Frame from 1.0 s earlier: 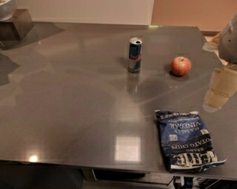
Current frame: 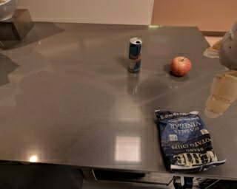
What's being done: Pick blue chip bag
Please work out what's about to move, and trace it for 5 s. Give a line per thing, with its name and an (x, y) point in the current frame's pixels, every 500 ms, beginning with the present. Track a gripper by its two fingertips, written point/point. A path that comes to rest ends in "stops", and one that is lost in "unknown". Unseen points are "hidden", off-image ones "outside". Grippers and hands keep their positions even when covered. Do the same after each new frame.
blue chip bag: (186, 142) (186, 142) (186, 142) (186, 142) (186, 142) (186, 142) (187, 145) (181, 143) (176, 142) (173, 130) (171, 117)
robot gripper: (205, 54)/(210, 115) (204, 68)/(211, 127) (202, 81)/(211, 138) (195, 90)/(205, 145) (190, 96)/(200, 151) (188, 103)/(197, 151) (186, 115)/(190, 142) (184, 115)/(188, 131) (183, 116)/(185, 121) (183, 105)/(184, 110) (184, 91)/(184, 96)

